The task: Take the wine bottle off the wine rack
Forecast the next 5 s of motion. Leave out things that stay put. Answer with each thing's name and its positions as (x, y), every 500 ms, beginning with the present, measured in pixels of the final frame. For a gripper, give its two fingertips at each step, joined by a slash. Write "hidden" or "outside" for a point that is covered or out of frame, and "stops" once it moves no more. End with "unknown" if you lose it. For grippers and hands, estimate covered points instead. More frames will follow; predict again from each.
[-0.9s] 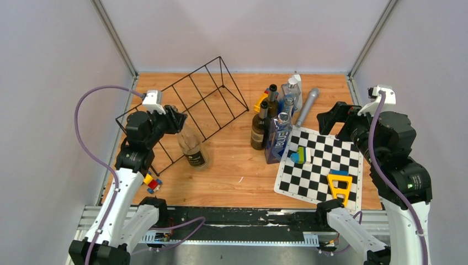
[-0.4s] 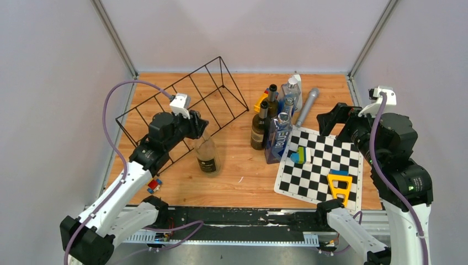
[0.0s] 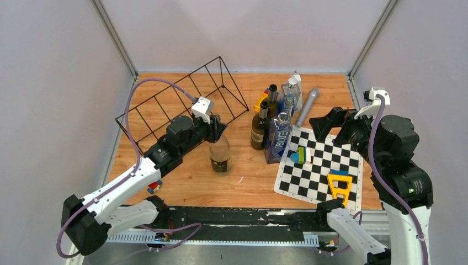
clear glass wine bottle: (220, 152) (235, 151) (246, 148) (253, 147) (254, 146) stops
robot's left gripper: (220, 121)/(227, 124) (240, 123)/(246, 127) (253, 122)/(260, 127) (259, 121)/(266, 126) (262, 119)/(269, 124) (261, 117)/(268, 122) (261, 118)/(268, 122) (260, 114)/(272, 121) (254, 111)/(270, 120) (252, 103)/(271, 112) (233, 92)/(257, 101)

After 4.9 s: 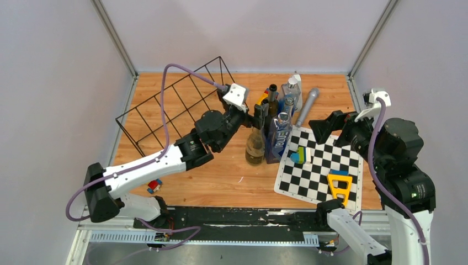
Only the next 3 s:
robot's left gripper: (244, 93)/(267, 104) (163, 108)/(188, 108) (154, 136)/(179, 136) (154, 137)/(179, 137) (153, 138)/(178, 137) (153, 136)/(177, 136) (149, 136)/(174, 135)
robot's right gripper: (311, 120)/(335, 117) (319, 115)/(345, 122) (320, 125)/(344, 134) (330, 123)/(353, 133) (330, 128)/(353, 137) stops

